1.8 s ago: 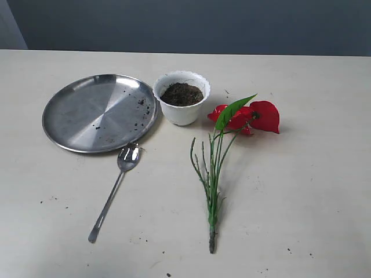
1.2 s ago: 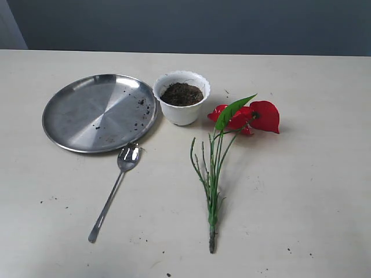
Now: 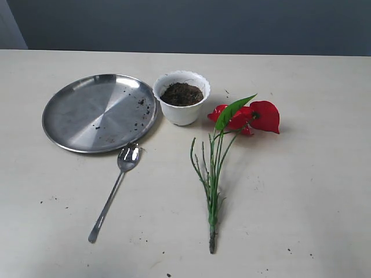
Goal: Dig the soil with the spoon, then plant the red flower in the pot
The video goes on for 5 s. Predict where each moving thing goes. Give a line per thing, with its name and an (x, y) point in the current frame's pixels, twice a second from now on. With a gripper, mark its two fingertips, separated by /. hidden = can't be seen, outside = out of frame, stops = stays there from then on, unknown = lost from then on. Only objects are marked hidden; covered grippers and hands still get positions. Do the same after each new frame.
robot's right gripper: outside outside outside (144, 50)/(144, 50) (110, 176)/(122, 171) (94, 202)/(124, 199) (93, 207)/(123, 206) (91, 223)/(121, 223) (65, 182)/(98, 181) (80, 198)/(110, 195) (102, 201)/(131, 195)

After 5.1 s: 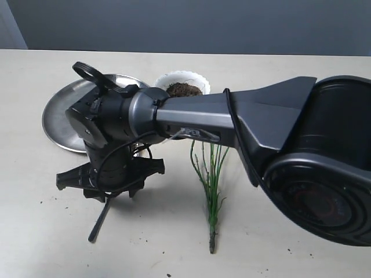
metal spoon: (116, 189) (116, 189) (116, 189) (125, 191) (137, 193) (143, 115) hidden hidden (206, 54) (205, 62) (203, 63)
robot's right gripper: (102, 197)/(131, 191) (106, 188)/(133, 185) (106, 193)/(134, 190) (128, 199)/(135, 197) (143, 200)/(145, 200) (156, 119)/(158, 117) (190, 19)/(190, 17) (217, 19)/(216, 17) (221, 45)/(220, 44) (214, 63)/(212, 61) (215, 53)/(213, 51)

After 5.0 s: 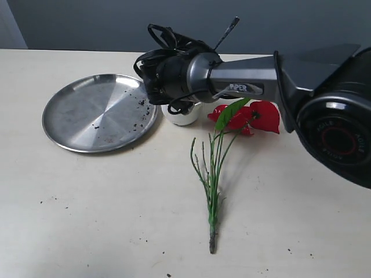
metal spoon: (203, 63) (202, 61) (204, 62) (210, 62) (207, 63) (204, 64) hidden (96, 33) (90, 77) (100, 95) (114, 103)
robot's right gripper: (215, 53)/(213, 51) (209, 55)/(207, 54) (217, 53)/(216, 52) (220, 58)/(219, 56) (219, 38)/(217, 36) (211, 58)/(210, 57) (231, 22)/(229, 21) (119, 41)/(121, 39) (95, 91)/(96, 90) (108, 101)/(109, 100) (102, 95)/(115, 89)

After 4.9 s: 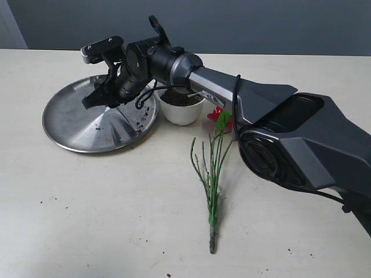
red flower with green stems: (225, 158) (225, 158) (225, 158) (225, 158) (222, 157) (221, 139) (226, 97) (221, 31) (197, 3) (182, 6) (183, 13)
robot's right gripper: (106, 100)/(119, 94) (115, 34)/(128, 30) (173, 12)/(188, 7) (212, 112)/(227, 110) (193, 153)/(228, 154) (207, 171)/(211, 171) (217, 111)/(220, 111) (208, 31)/(211, 31) outside (184, 8)/(186, 8) (186, 28)/(188, 28)

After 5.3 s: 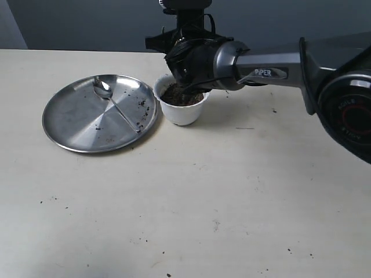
red flower with green stems: (183, 17) (182, 32) (182, 42) (183, 48) (184, 50) (186, 57) (187, 63) (184, 60) (196, 56) (183, 46) (178, 50)
white pot of soil: (181, 98) (181, 100) (177, 104) hidden hidden (178, 119) (177, 127) hidden hidden hidden (177, 123)
robot's right gripper: (190, 32)/(192, 32) (173, 45)/(175, 45) (185, 57)/(187, 57) (180, 62)/(182, 62) (183, 69)/(185, 69) (183, 73)/(185, 73) (179, 90)/(189, 90) (170, 80)/(181, 80) (185, 75)/(196, 75) (176, 68)/(183, 68) (175, 71)/(178, 71)

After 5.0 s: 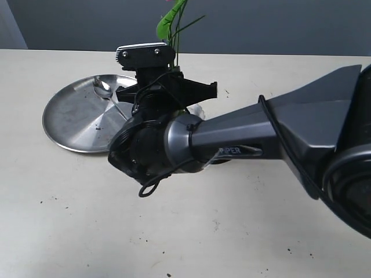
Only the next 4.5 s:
red flower with green stems: (178, 50) (181, 56) (184, 58) (188, 62) (190, 64) (192, 66) (195, 68) (199, 69) (197, 67) (191, 61)
robot's right gripper: (175, 71)/(178, 71) (174, 72)/(177, 72) (175, 83)/(178, 82) (181, 90)/(184, 90) (175, 96)/(180, 96) (175, 106)/(191, 107) (181, 103)/(184, 104) (179, 104)/(183, 104) (173, 111)/(192, 108) (187, 97)/(203, 94)

